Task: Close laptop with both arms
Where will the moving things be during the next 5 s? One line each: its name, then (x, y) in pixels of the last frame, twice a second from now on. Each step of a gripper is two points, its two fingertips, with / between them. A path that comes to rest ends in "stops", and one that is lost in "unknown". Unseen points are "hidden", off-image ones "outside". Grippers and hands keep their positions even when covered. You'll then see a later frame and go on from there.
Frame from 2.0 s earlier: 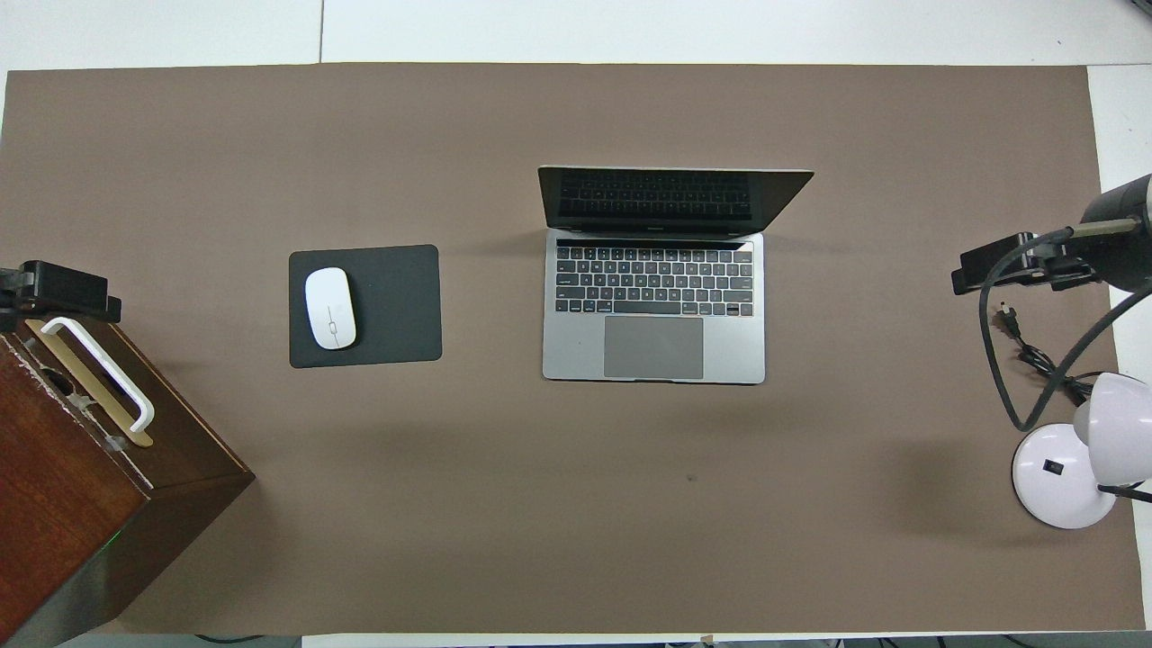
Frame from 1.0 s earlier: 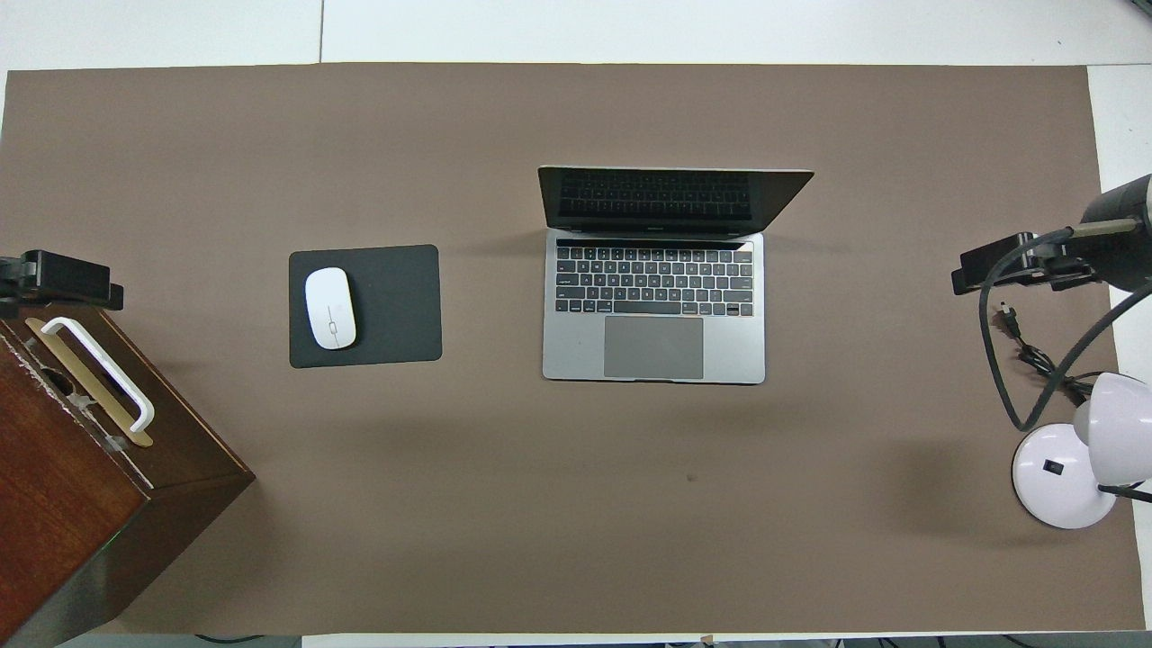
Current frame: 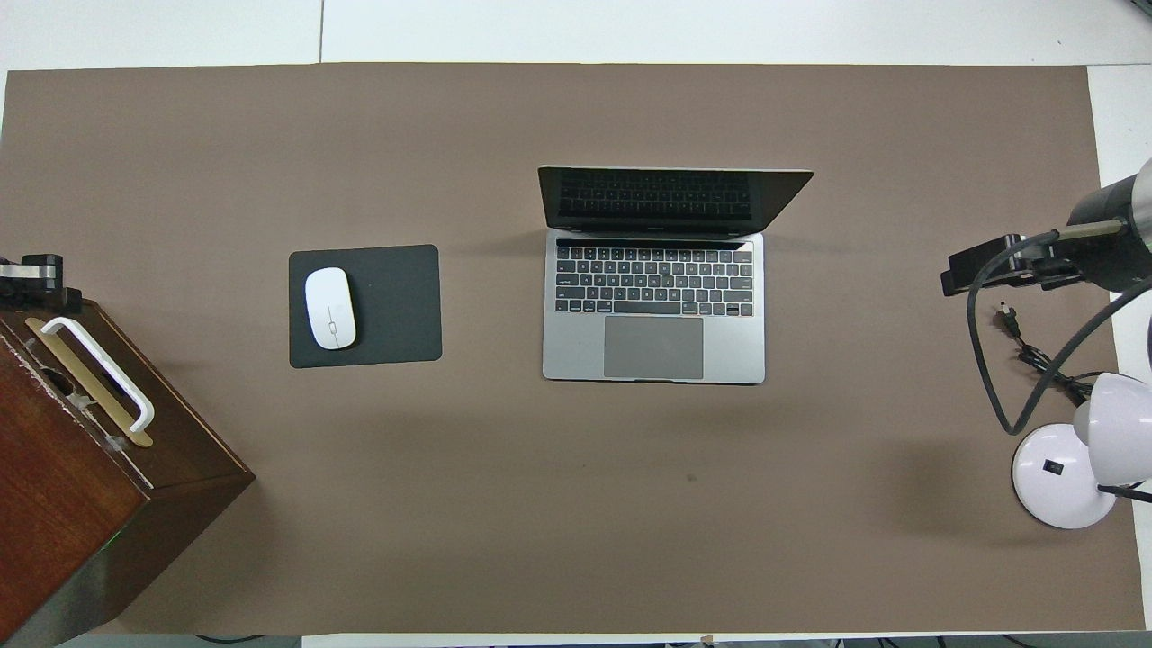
robot's left gripper: (68, 301)/(68, 301) (80, 292)/(79, 293) (205, 281)/(205, 281) (331, 322)/(330, 322) (431, 347)/(430, 347) (499, 348)/(499, 348) (532, 345)/(532, 345) (546, 344)/(546, 344) (559, 349)/(559, 349) (568, 357)/(568, 357) (567, 356)/(567, 356)
robot's right gripper: (1041, 278)/(950, 283) (1040, 275)/(949, 279) (1028, 265)/(944, 268) (962, 237)/(895, 219) (859, 191)/(854, 189) (802, 171)/(801, 171) (767, 146)/(766, 146) (747, 130)/(746, 130) (744, 129)/(743, 129) (711, 147)/(711, 146) (705, 162)/(705, 162)

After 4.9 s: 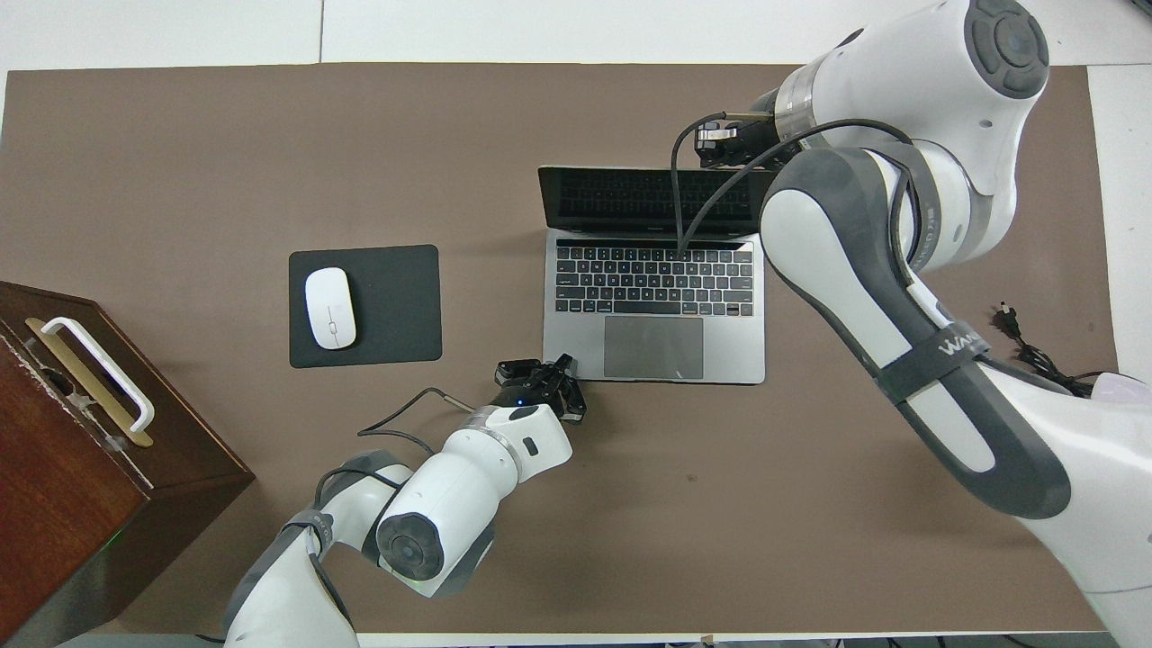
silver laptop: (662, 274) (660, 281) (658, 291) (657, 301) stops
robot's right gripper: (708, 159)/(707, 159) (699, 180)/(698, 180) (700, 199)/(700, 199) (701, 216)/(700, 216) (699, 233)/(698, 233) (698, 246)/(697, 246) (695, 260)/(695, 260) (692, 266)/(691, 266) (688, 274)/(688, 274) stops

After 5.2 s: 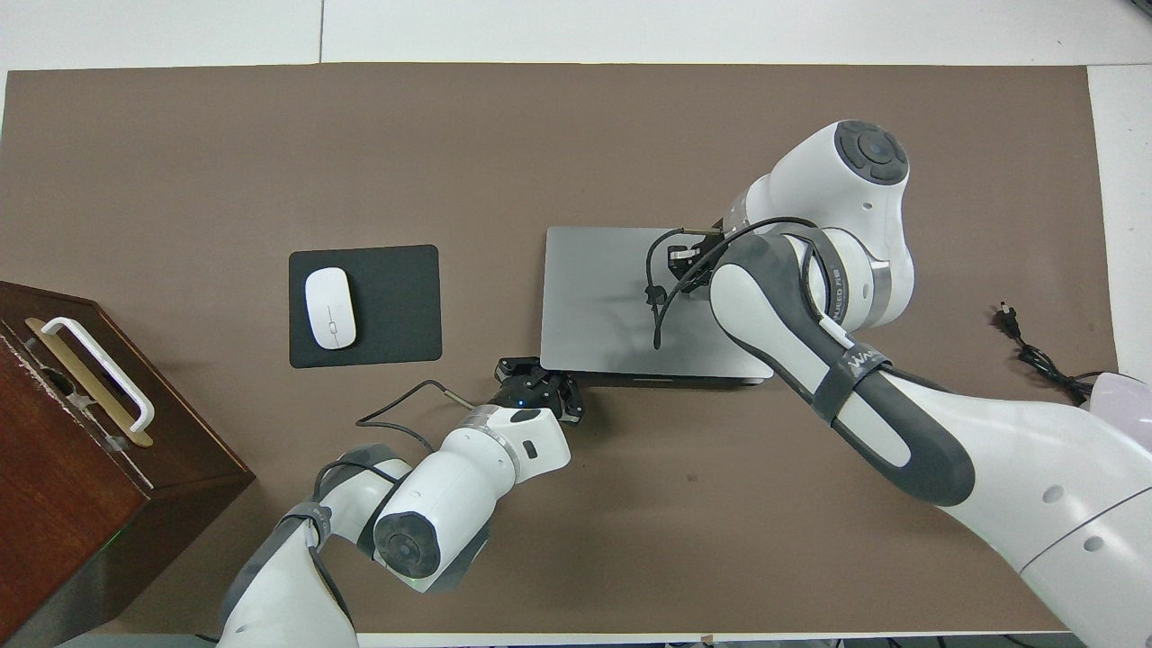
robot's left gripper: (568, 356)/(567, 356) (568, 356)/(567, 356) (563, 351)/(563, 351) (546, 341)/(545, 341) (524, 354)/(523, 353) (480, 378)/(479, 378) (422, 380)/(383, 365) (368, 383)/(288, 360) (241, 339)/(152, 337) (153, 324)/(56, 333) (144, 324)/(48, 336)
robot's right gripper: (685, 282)/(685, 282) (685, 275)/(684, 275) (713, 261)/(712, 261) (760, 269)/(759, 269) (829, 288)/(829, 288) (916, 312)/(862, 315) (984, 304)/(886, 304) (1021, 284)/(921, 288) (1023, 280)/(925, 283) (1067, 280)/(967, 279) (1112, 292)/(1007, 289)

